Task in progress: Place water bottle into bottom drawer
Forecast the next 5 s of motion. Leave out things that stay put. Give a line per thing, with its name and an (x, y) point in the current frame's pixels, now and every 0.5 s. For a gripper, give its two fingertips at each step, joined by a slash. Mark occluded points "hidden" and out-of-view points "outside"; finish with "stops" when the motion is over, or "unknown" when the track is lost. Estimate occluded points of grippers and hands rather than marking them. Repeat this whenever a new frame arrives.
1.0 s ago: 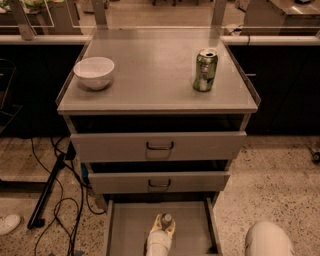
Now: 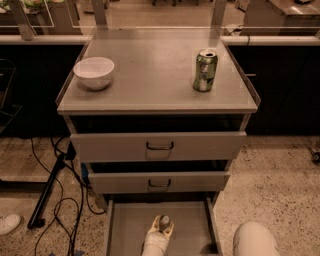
clear water bottle: (164, 224) (163, 225) (162, 225) (160, 226) (159, 226) (158, 227) (157, 228) (155, 228) (155, 228) (154, 228) (151, 228)
robot gripper: (158, 216)/(172, 221) (157, 217)/(171, 222) (156, 217)/(170, 222) (154, 218)/(168, 223) (153, 219)/(167, 223) (152, 219)/(166, 223) (150, 219)/(165, 224) (149, 219)/(163, 224) (149, 219)/(163, 223) (148, 219)/(162, 223) (140, 219)/(168, 229)

